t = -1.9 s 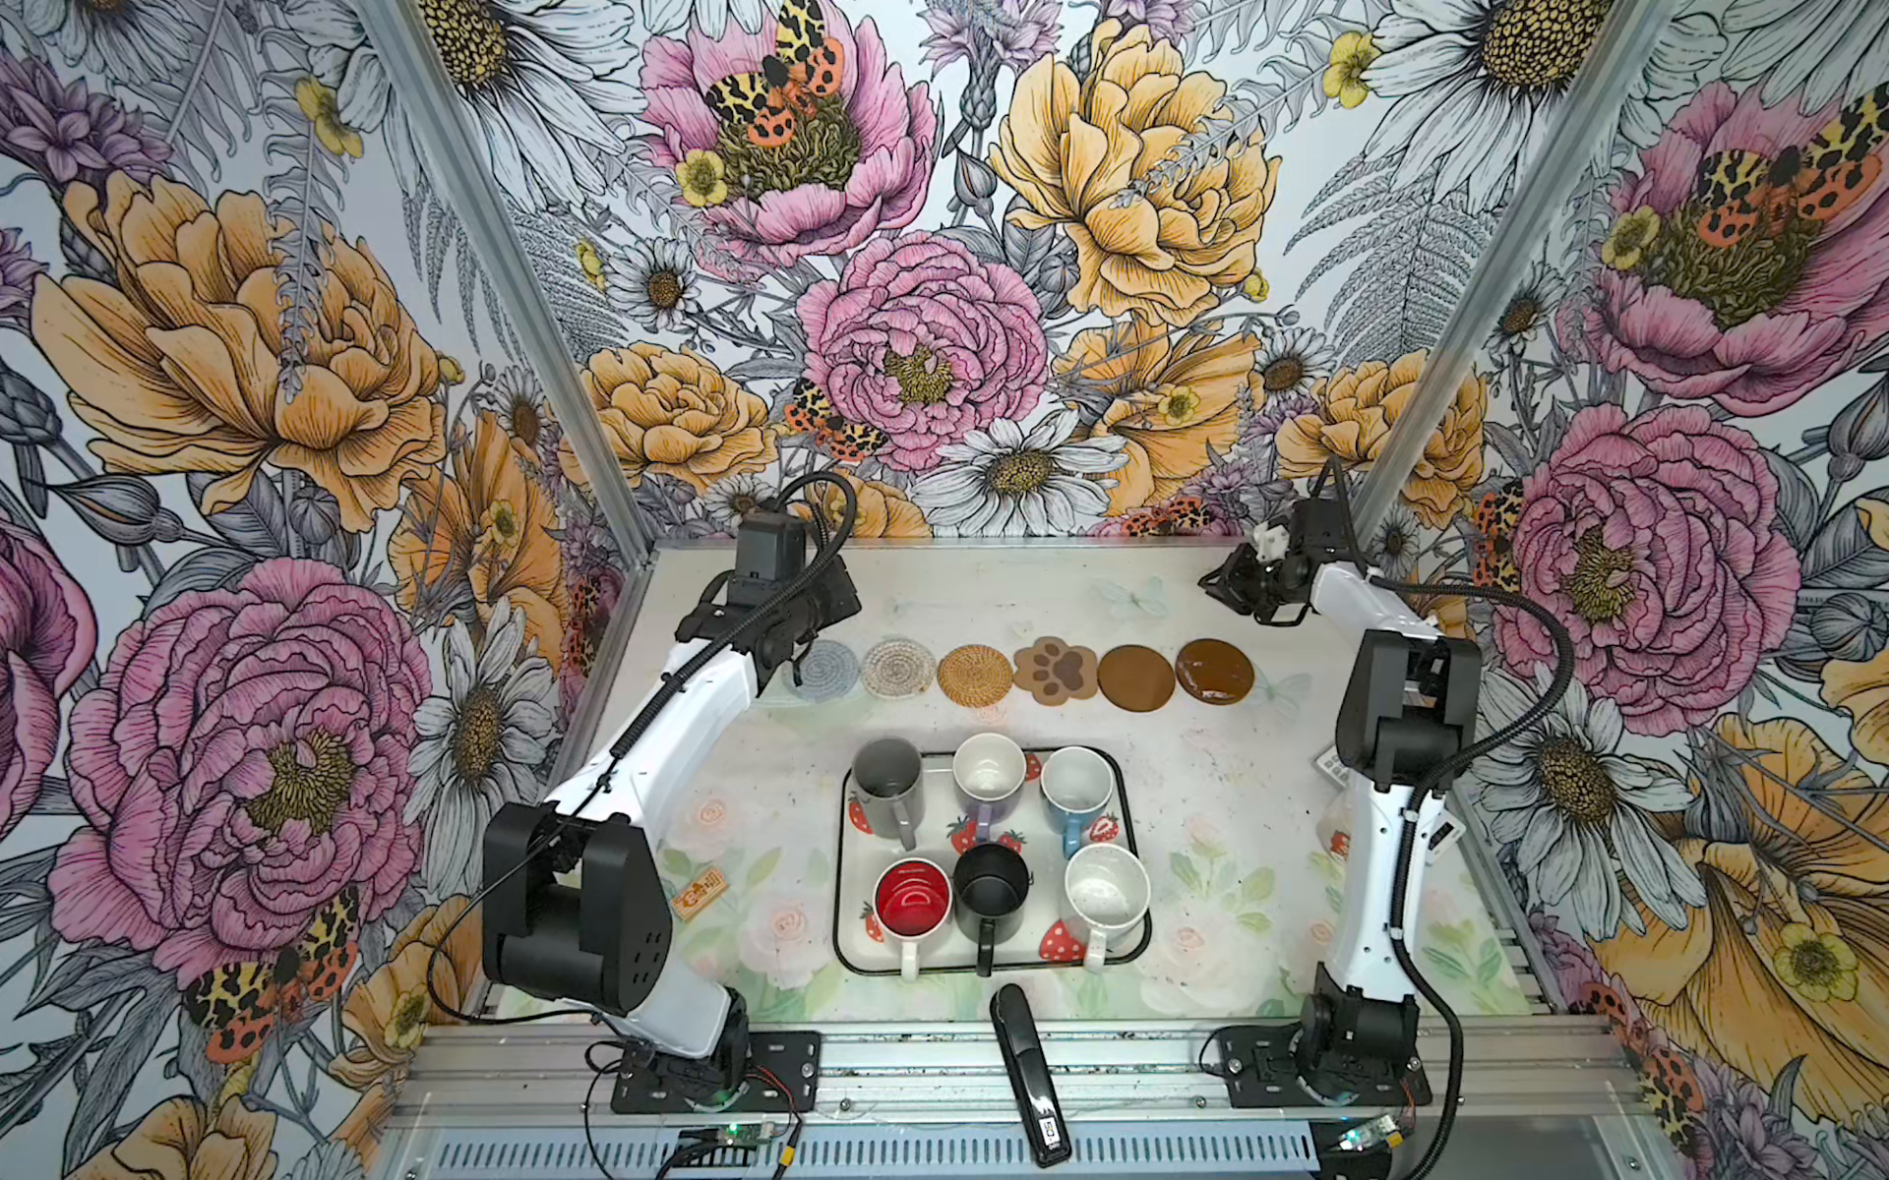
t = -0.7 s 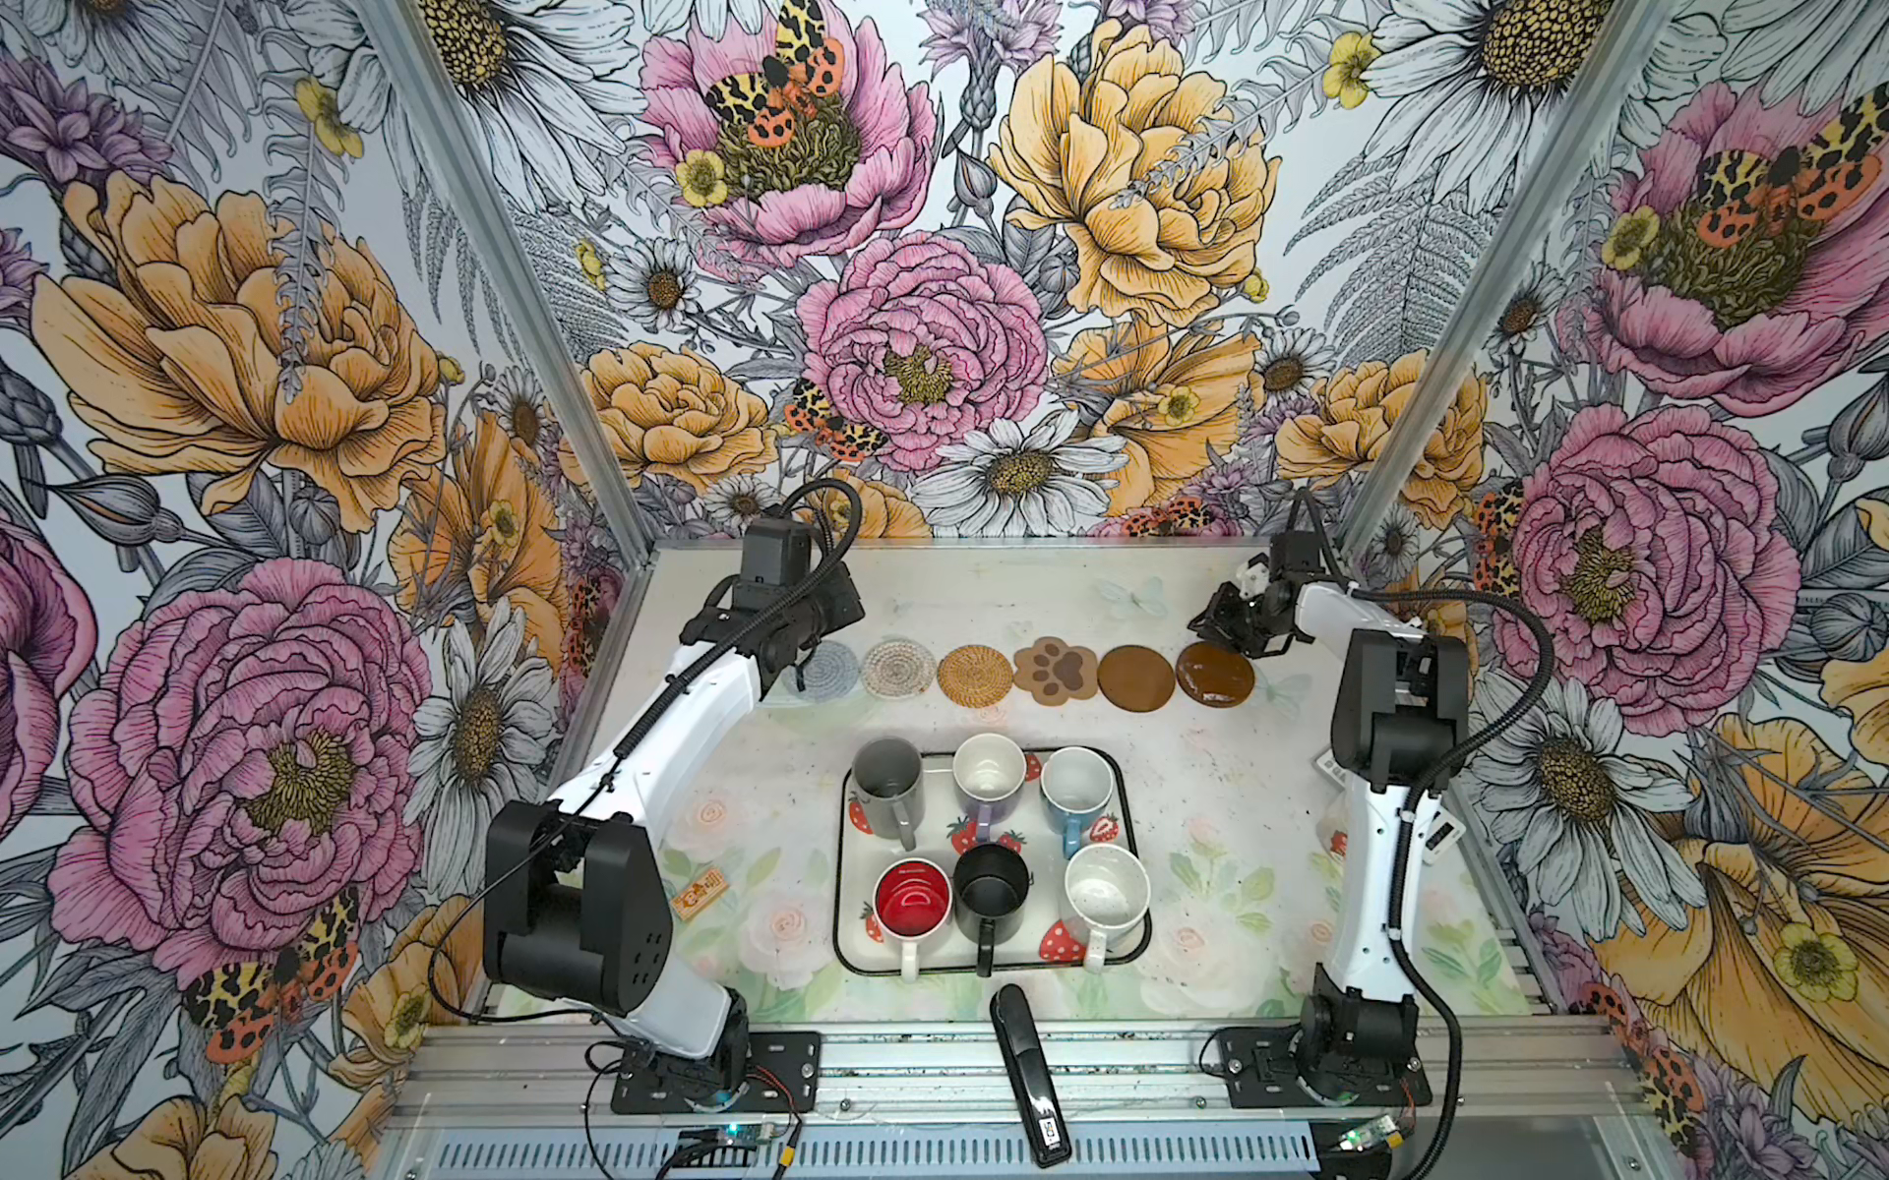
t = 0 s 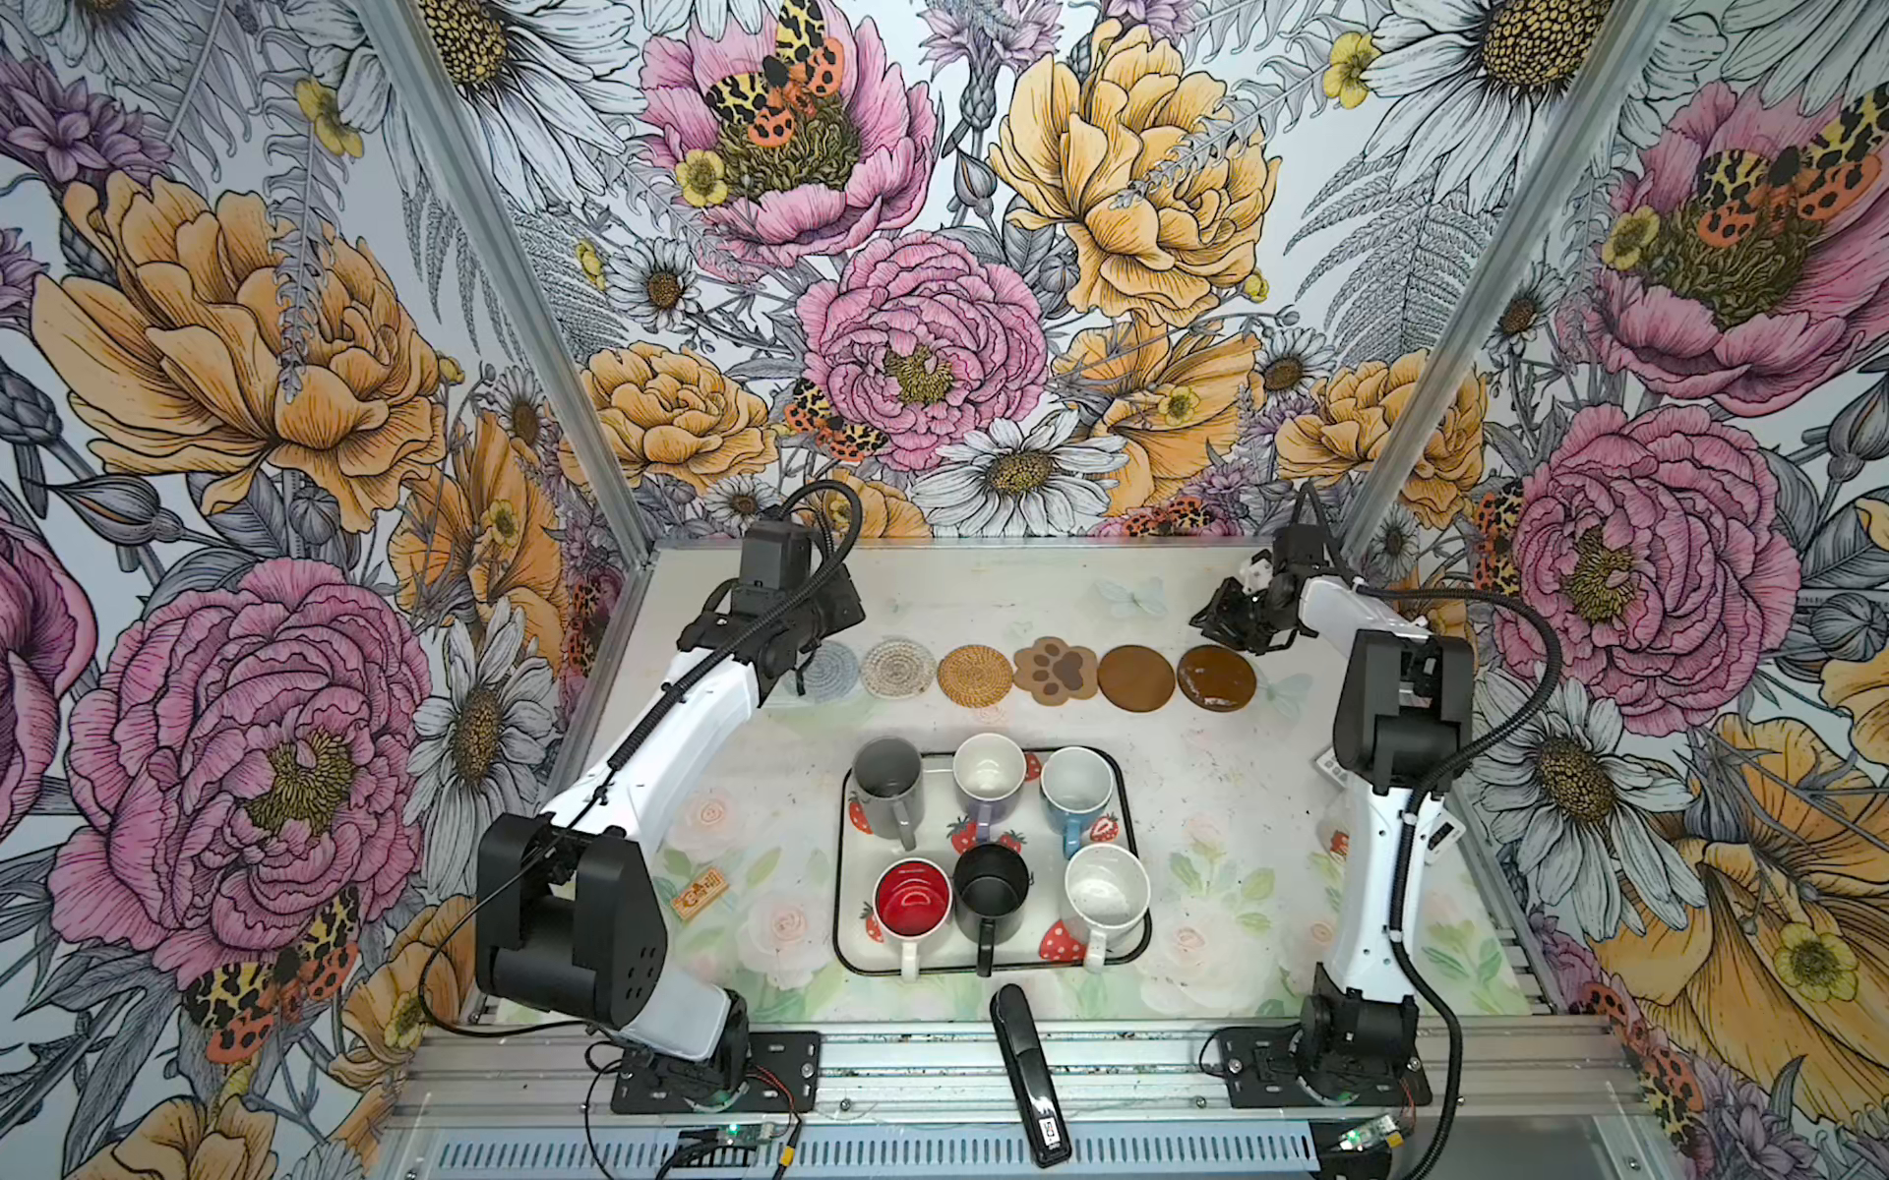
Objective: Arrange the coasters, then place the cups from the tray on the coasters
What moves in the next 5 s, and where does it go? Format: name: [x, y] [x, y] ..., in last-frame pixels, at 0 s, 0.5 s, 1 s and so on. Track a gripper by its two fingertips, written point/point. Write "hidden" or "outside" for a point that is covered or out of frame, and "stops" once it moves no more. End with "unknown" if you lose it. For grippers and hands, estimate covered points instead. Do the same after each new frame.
light blue mug: [1077, 794] [1077, 794] [1077, 794] [1077, 794] [1077, 794] [1077, 794] [1077, 794] [1077, 792] [1075, 790] [1075, 779] [1094, 731]
robot's right gripper: [1192, 621]/[1204, 631] [1172, 572]/[1192, 579] [1114, 706]/[1145, 705] [1069, 783]/[1105, 777] [1069, 815]/[1101, 810] [1059, 826]/[1091, 821] [1059, 834]/[1091, 829] [1059, 831]/[1089, 827] [1071, 827]/[1092, 824] [1076, 815]/[1088, 813] [1086, 768]/[1098, 766]

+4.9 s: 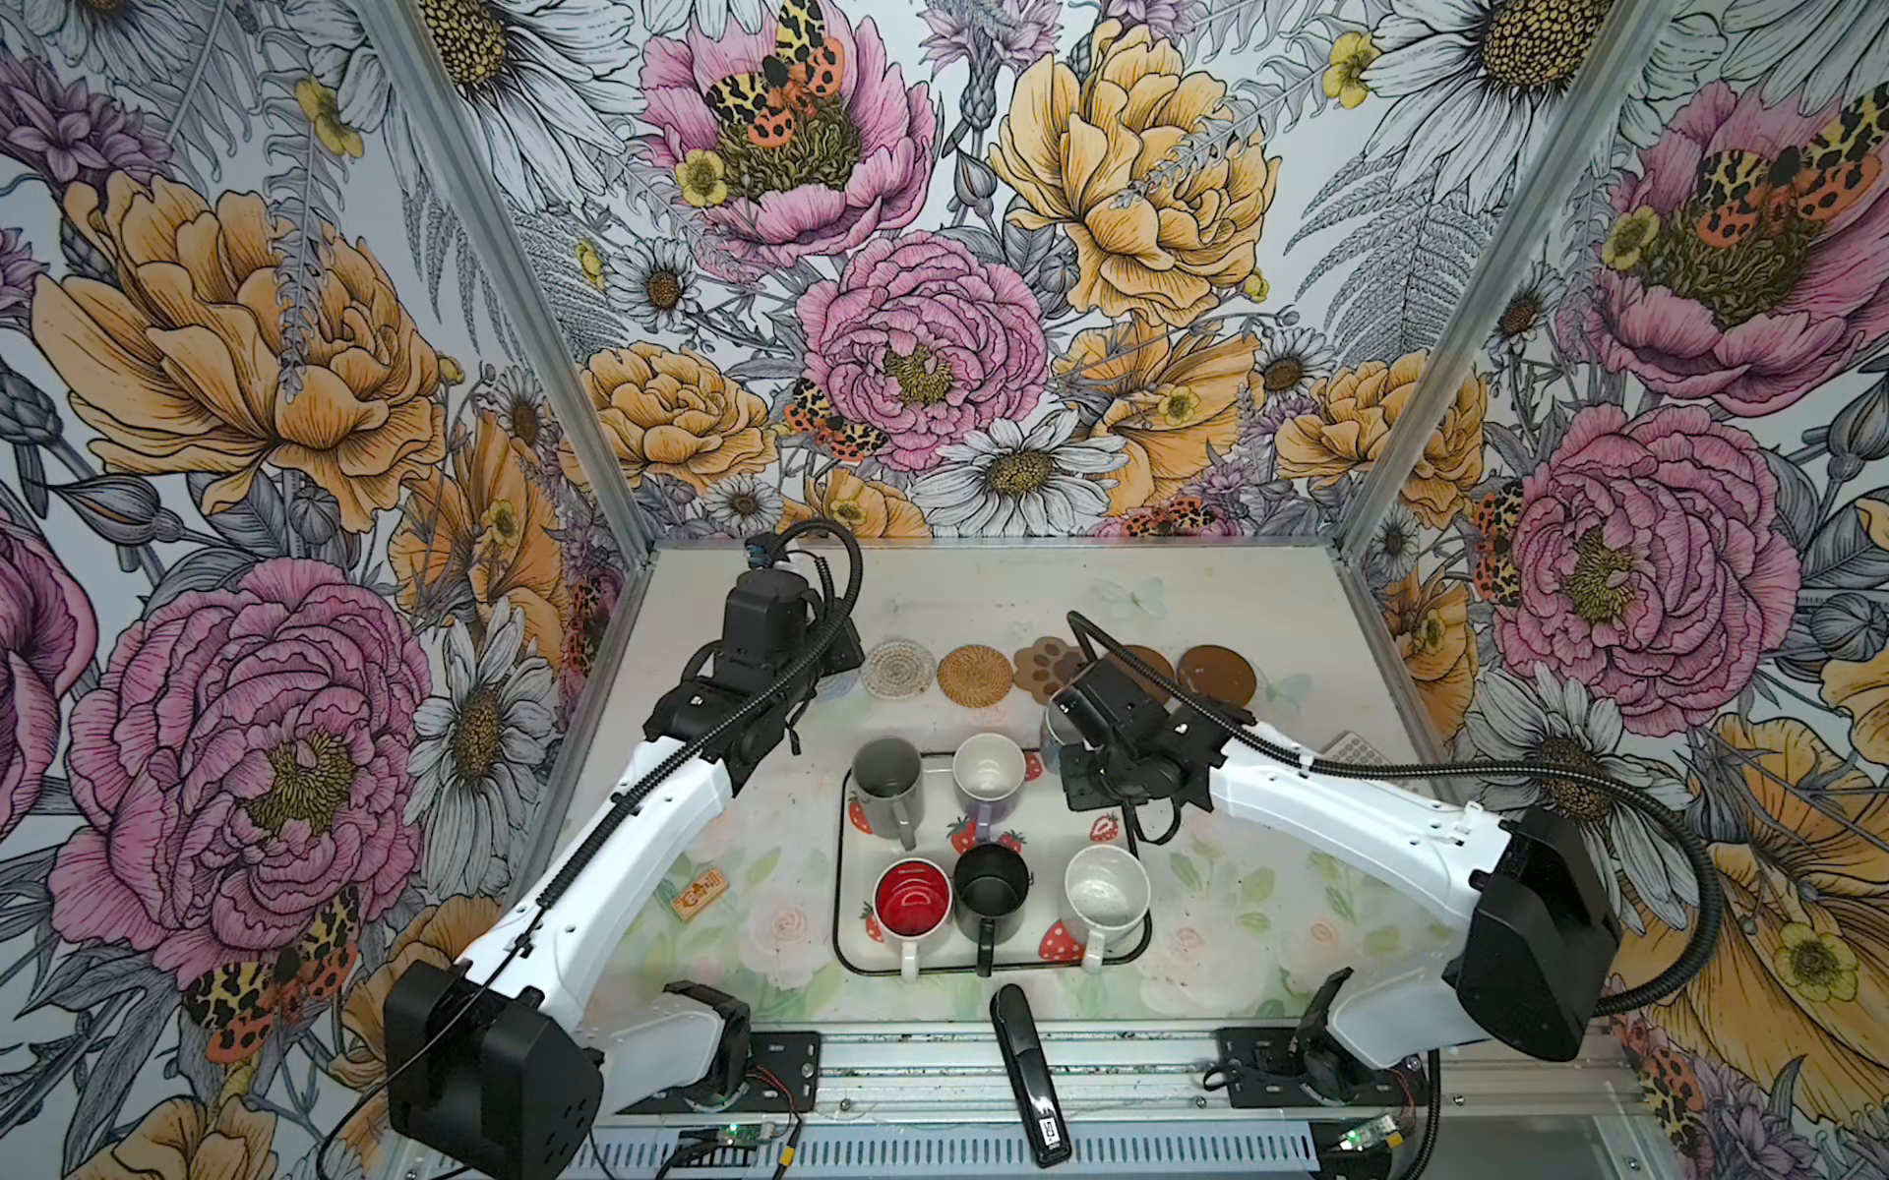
light blue mug: [1080, 743] [1149, 679] [1217, 643] [1238, 642] [1231, 649] [1229, 649] [1228, 649] [1228, 649] [1228, 649] [1228, 649] hidden
robot's left gripper: [840, 615]/[843, 614] [836, 615]/[840, 614] [833, 616]/[836, 615] [822, 614]/[825, 613] [820, 616]/[823, 615] [821, 616]/[823, 616] [821, 616]/[823, 616] [821, 619]/[823, 618] [820, 619]/[822, 619] [815, 626]/[822, 624] [842, 666]/[876, 662]
robot's right gripper: [1077, 780]/[1089, 778] [1137, 725]/[1149, 725] [1217, 669]/[1230, 670] [1236, 669]/[1247, 670] [1224, 678]/[1235, 679] [1223, 678]/[1234, 679] [1224, 681]/[1234, 682] [1219, 682]/[1236, 684] [1214, 679]/[1250, 683] [1272, 616]/[1304, 622] [1187, 572]/[1219, 577]

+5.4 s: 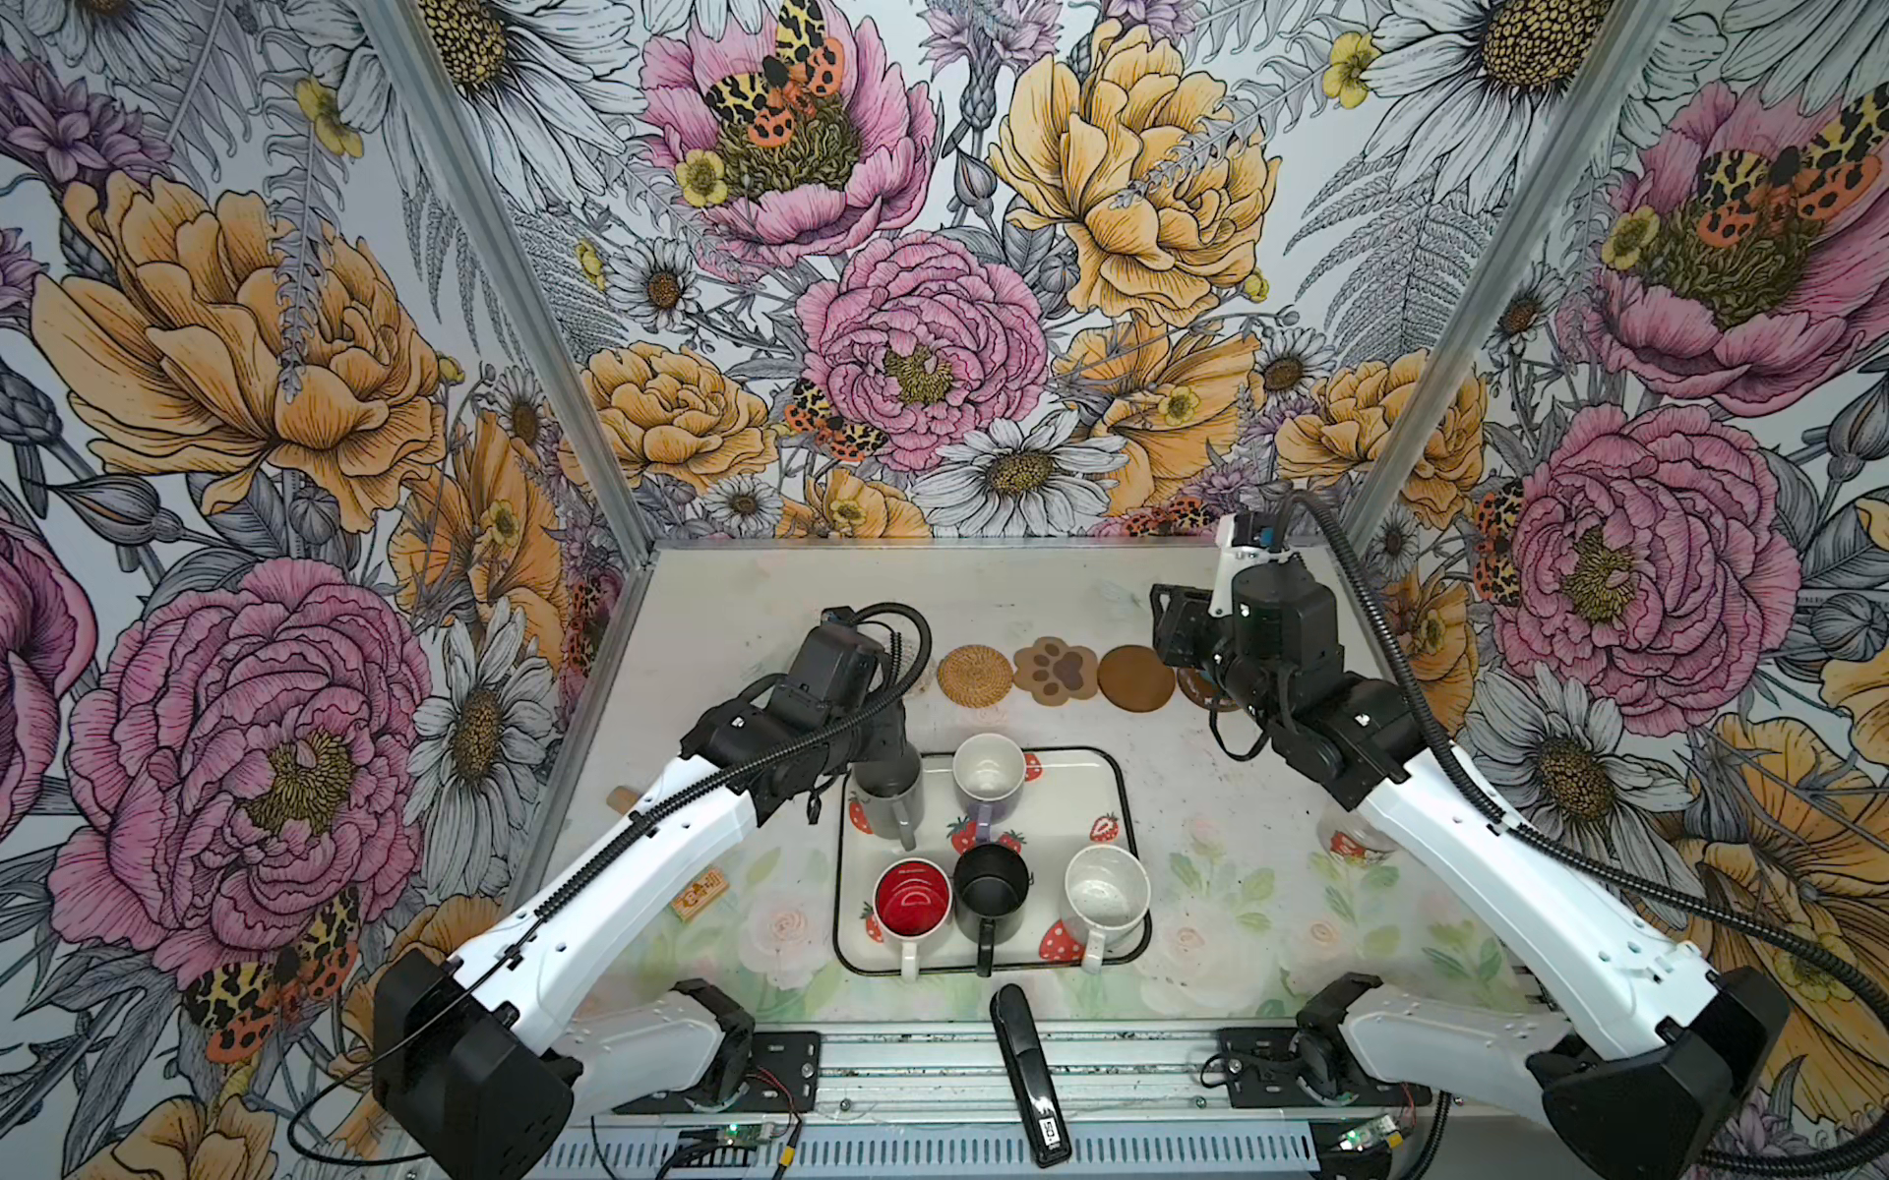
robot's left gripper: [856, 718]/[903, 715] [875, 802]/[926, 801] [867, 818]/[919, 814] [884, 820]/[927, 817] [875, 821]/[909, 818] [873, 819]/[895, 817] [879, 816]/[889, 815] [882, 797]/[892, 796] [882, 722]/[892, 721] [852, 663]/[861, 662] [823, 651]/[832, 650]
robot's right gripper: [1156, 588]/[1194, 594] [1154, 602]/[1195, 609] [1153, 609]/[1193, 615] [1151, 606]/[1191, 612] [1145, 607]/[1185, 612] [1141, 607]/[1182, 613] [1136, 611]/[1176, 616] [1140, 614]/[1179, 619] [1141, 617]/[1177, 622] [1155, 617]/[1190, 624] [1141, 625]/[1175, 631]

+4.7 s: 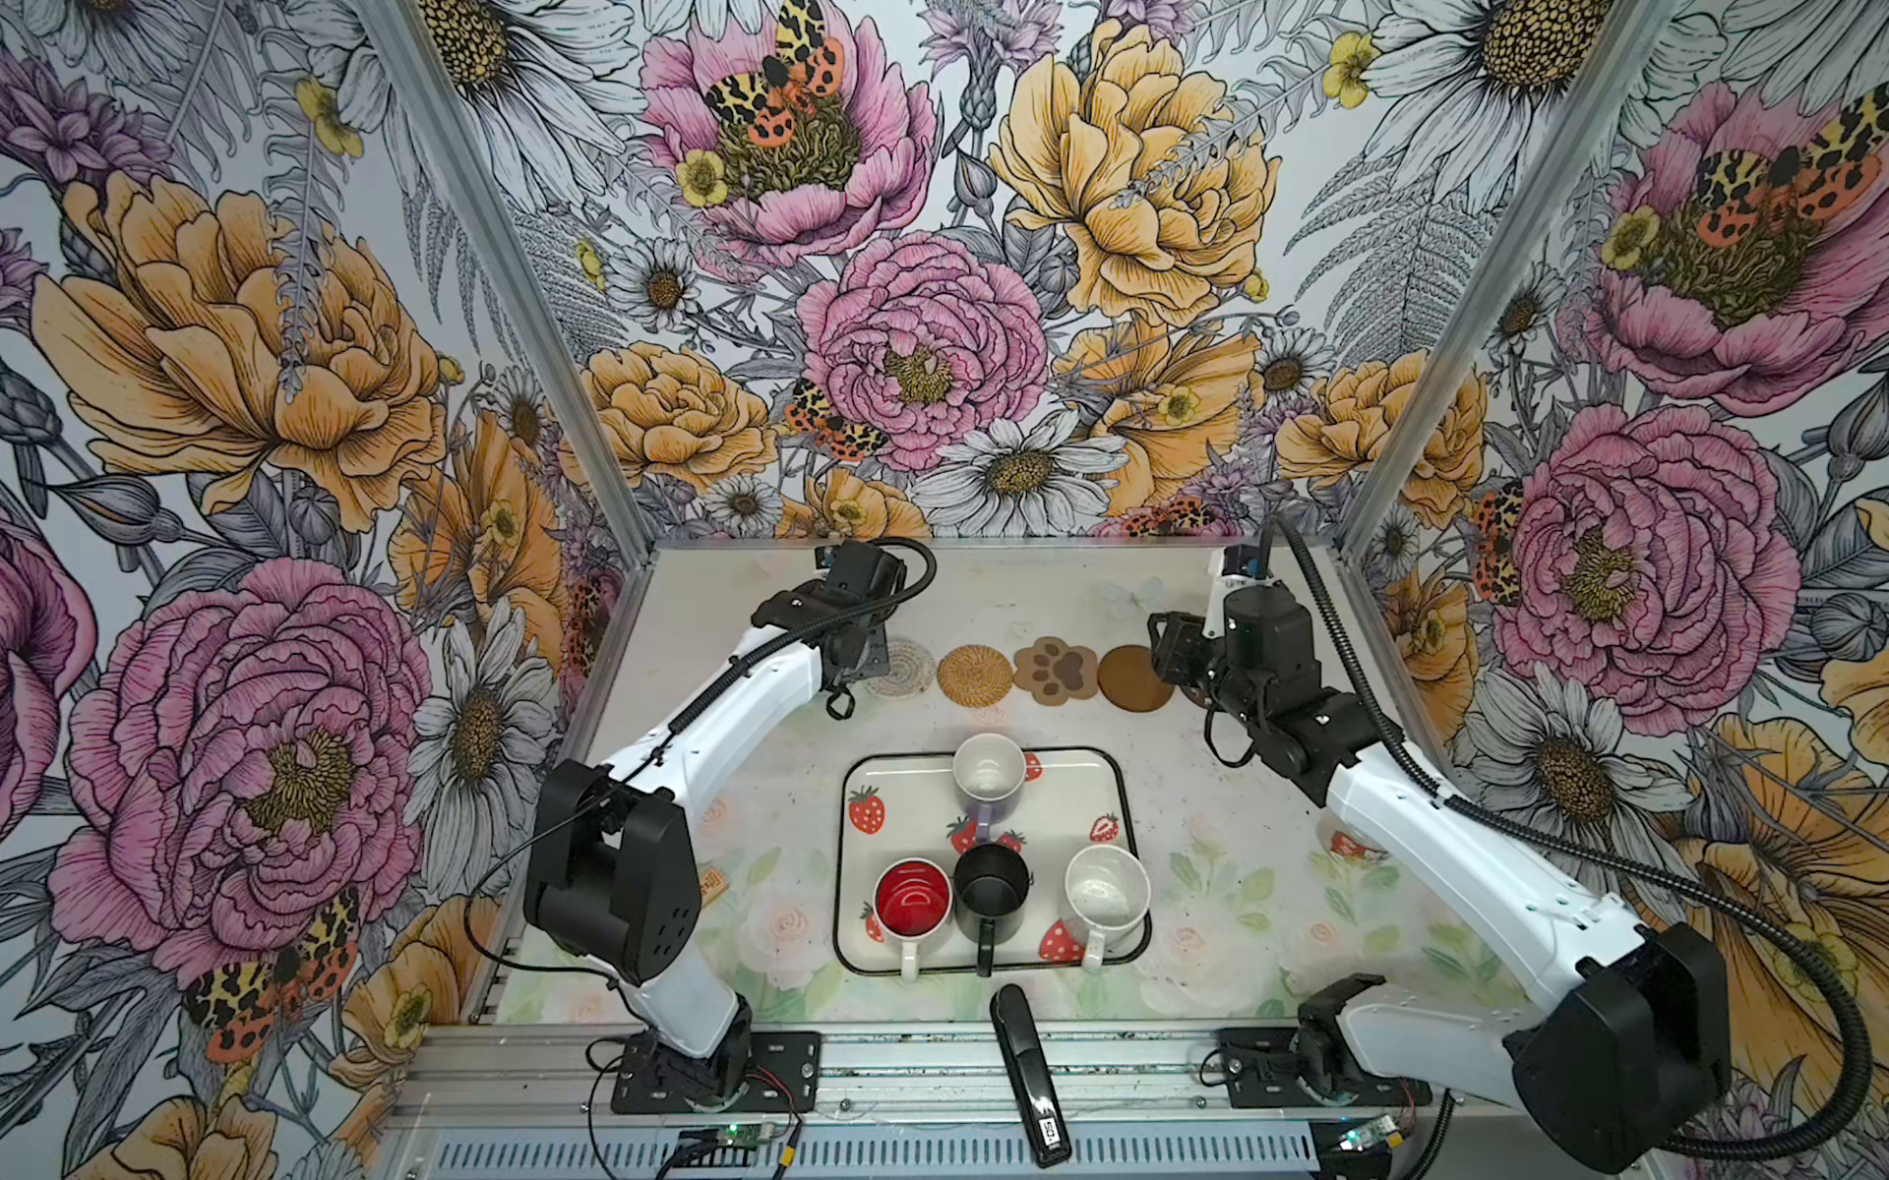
robot's left gripper: [837, 655]/[847, 654] [820, 659]/[829, 657] [813, 663]/[822, 661] [813, 667]/[822, 665] [814, 673]/[823, 672] [814, 671]/[823, 670] [814, 672]/[823, 671] [800, 672]/[833, 666] [783, 639]/[832, 628] [796, 634]/[857, 617] [806, 640]/[869, 624]
robot's right gripper: [1152, 619]/[1187, 625] [1138, 621]/[1170, 627] [1131, 621]/[1163, 627] [1128, 616]/[1158, 622] [1127, 617]/[1157, 623] [1126, 618]/[1156, 624] [1125, 618]/[1155, 624] [1122, 618]/[1154, 625] [1104, 622]/[1140, 627] [1019, 696]/[1063, 690] [982, 784]/[1027, 771]

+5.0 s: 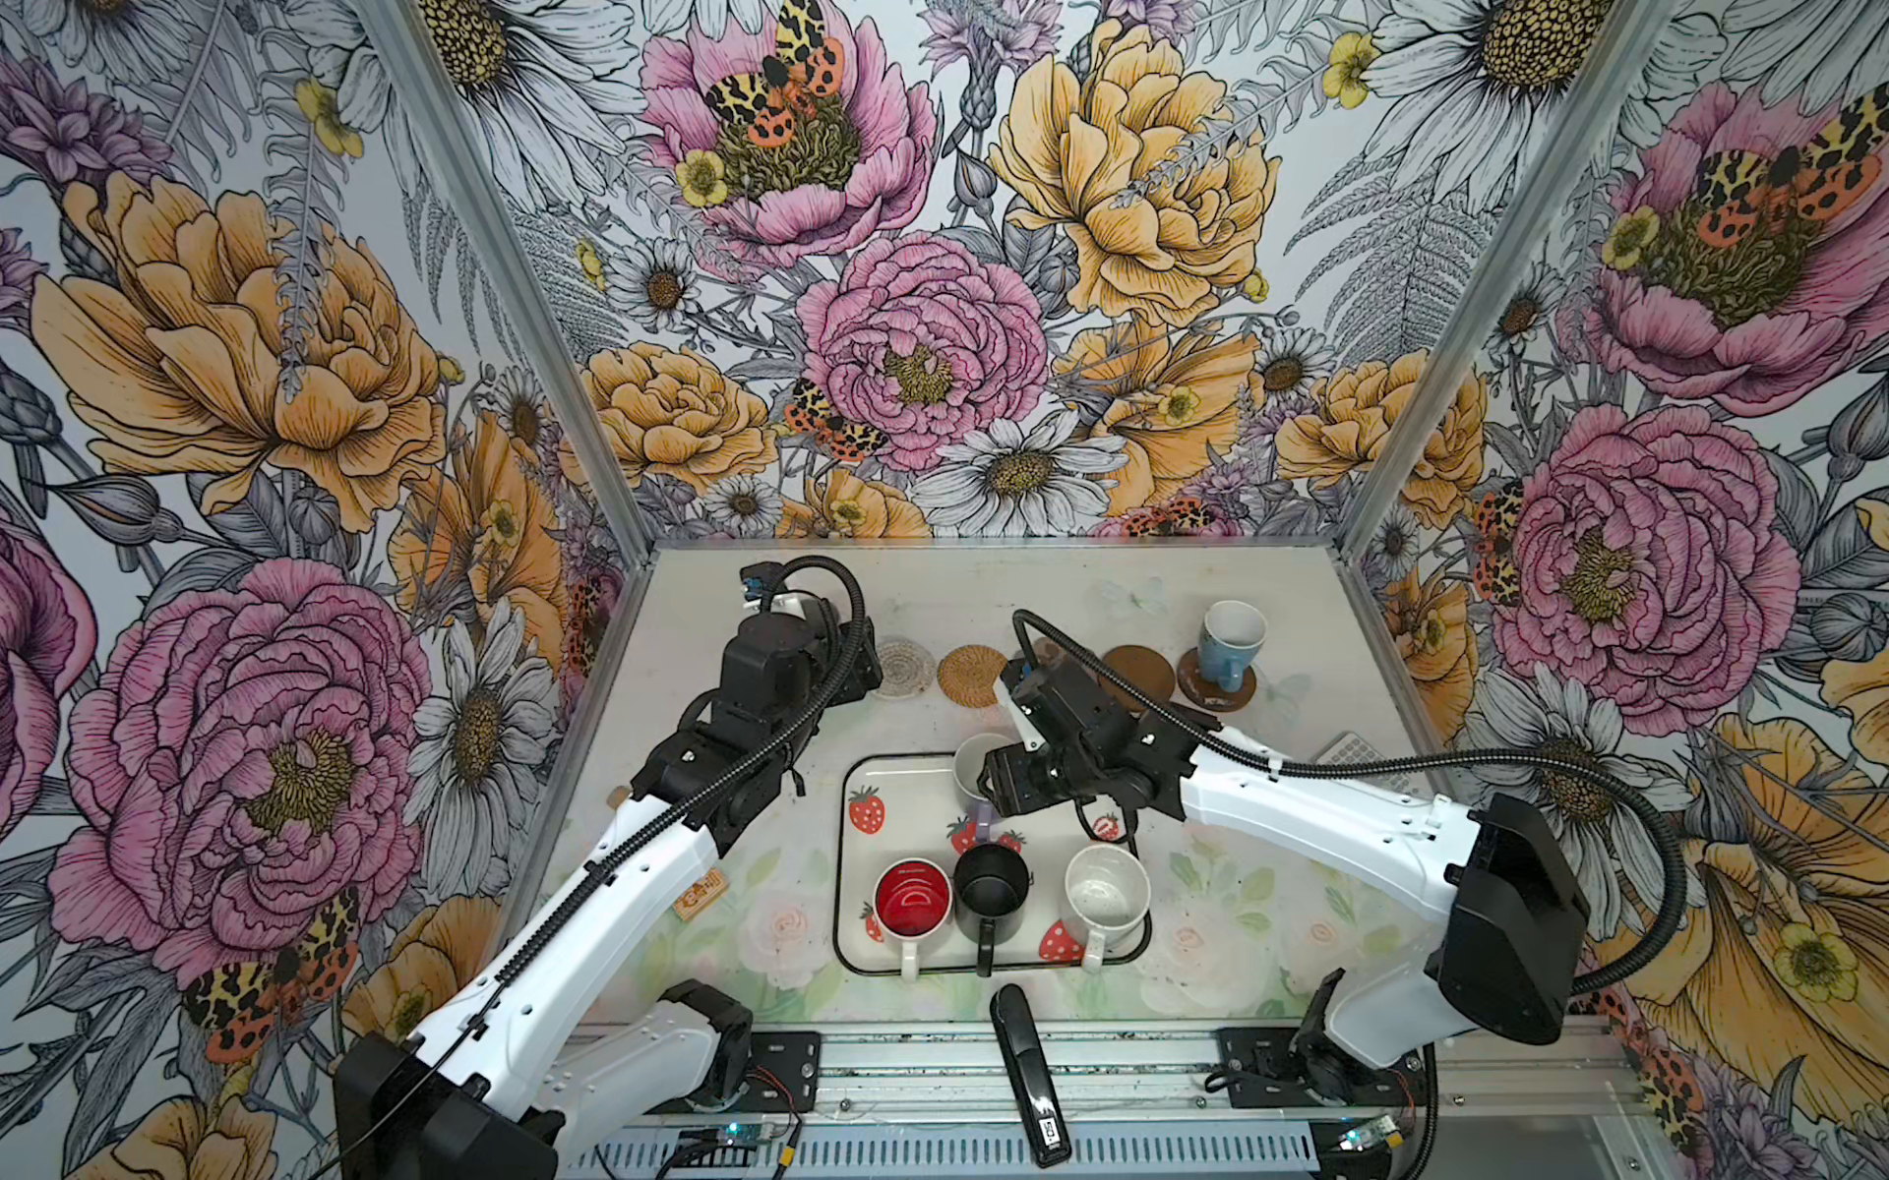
lavender mug with white interior: [989, 779] [989, 779] [989, 779] [988, 779] [984, 779] [985, 776] [998, 749] [1050, 699] [1113, 666] [1140, 653] [1145, 649]
robot's right gripper: [982, 784]/[1027, 771] [978, 798]/[1018, 788] [981, 817]/[1019, 808] [973, 820]/[1009, 811] [976, 820]/[1004, 814] [996, 811]/[1005, 808] [1009, 791]/[1019, 787] [1058, 731]/[1068, 728] [1123, 704]/[1134, 702] [1157, 689]/[1167, 688] [1147, 688]/[1157, 687]

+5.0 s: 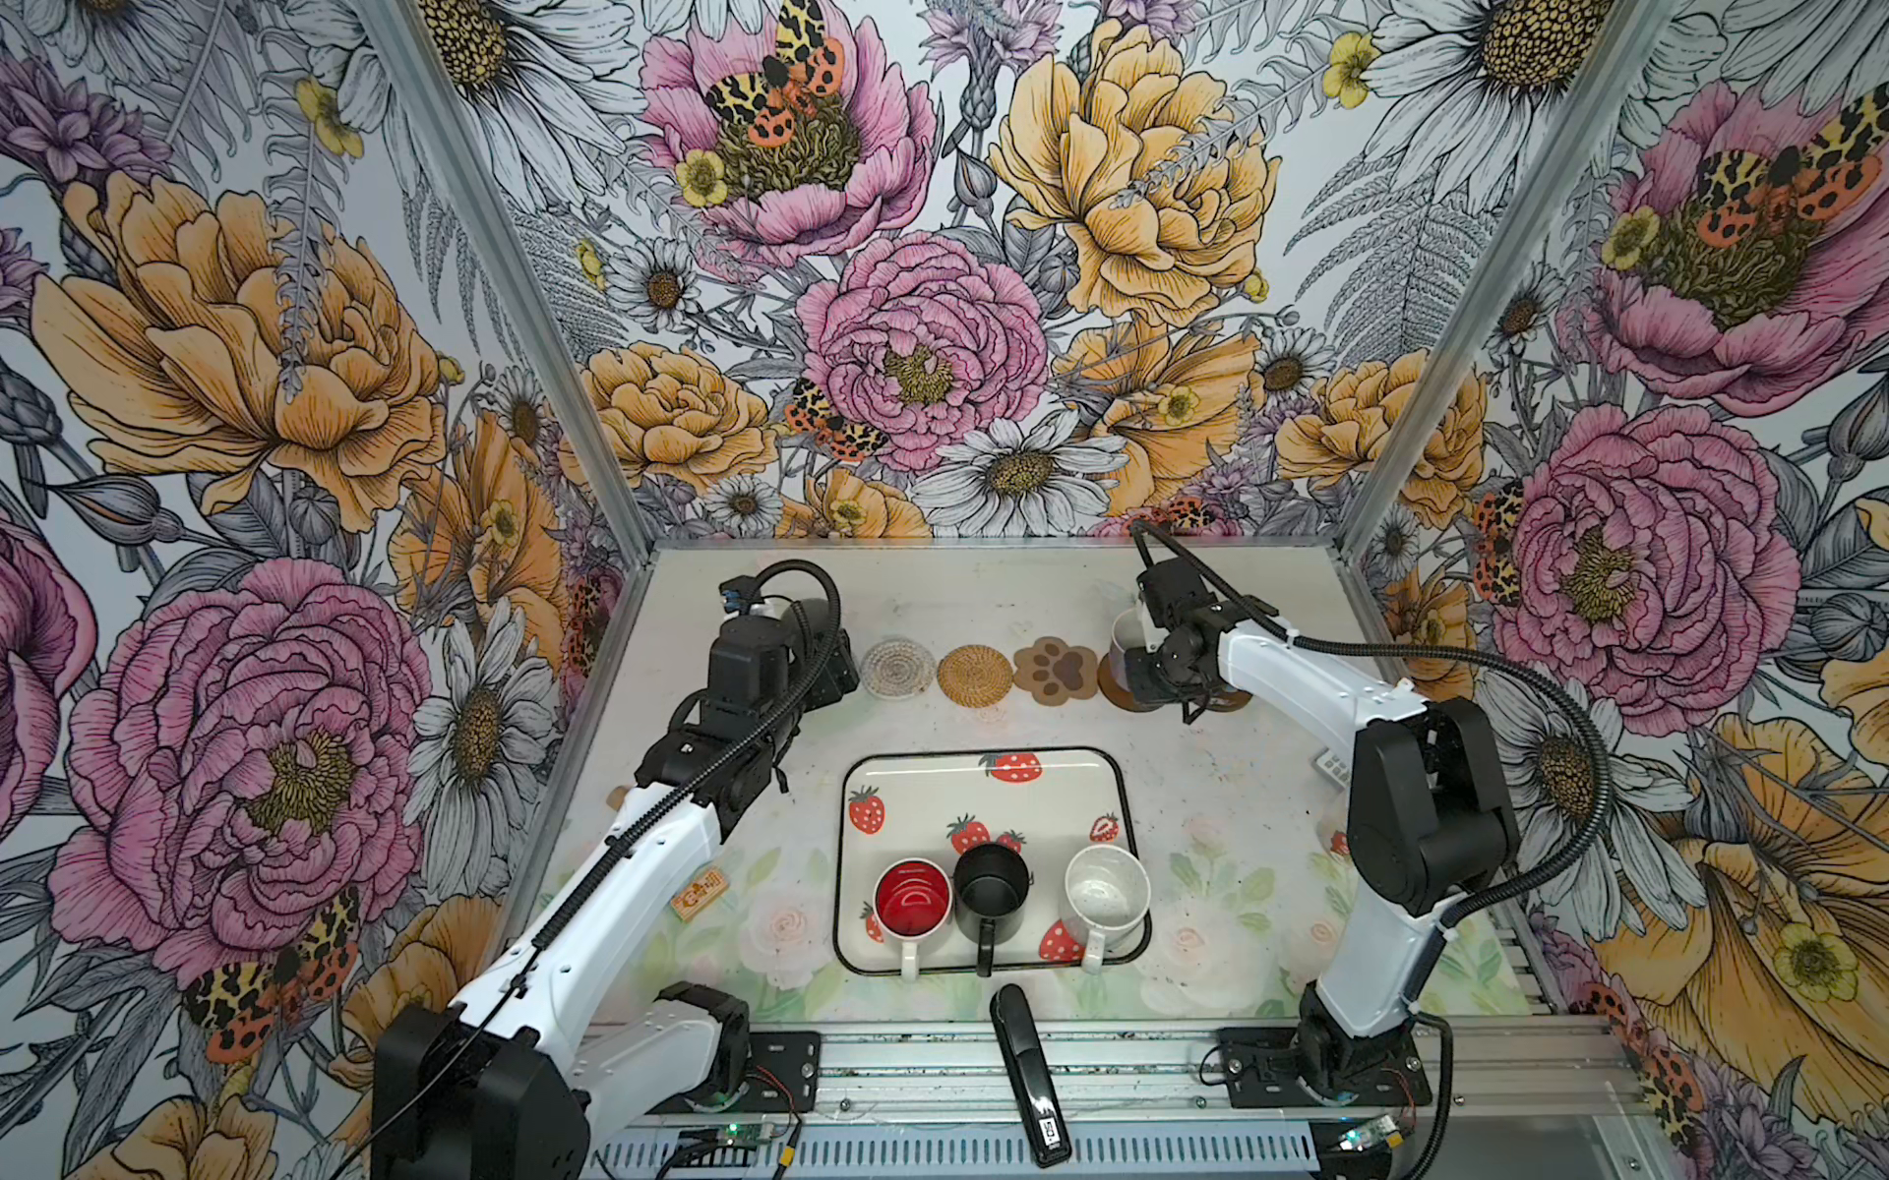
robot's left gripper: [785, 657]/[844, 636] [778, 658]/[838, 636] [773, 660]/[833, 637] [772, 660]/[832, 637] [771, 659]/[830, 637] [770, 658]/[829, 636] [768, 658]/[828, 635] [784, 660]/[841, 639] [861, 662]/[922, 654] [867, 782]/[930, 790] [852, 902]/[913, 916]
robot's right gripper: [1147, 688]/[1157, 687] [1146, 689]/[1156, 689] [1145, 689]/[1155, 689] [1144, 692]/[1154, 691] [1146, 691]/[1156, 691] [1131, 686]/[1165, 687] [1141, 675]/[1190, 678] [1164, 603]/[1216, 612] [1142, 605]/[1185, 618] [1140, 613]/[1182, 624] [1129, 612]/[1169, 623]

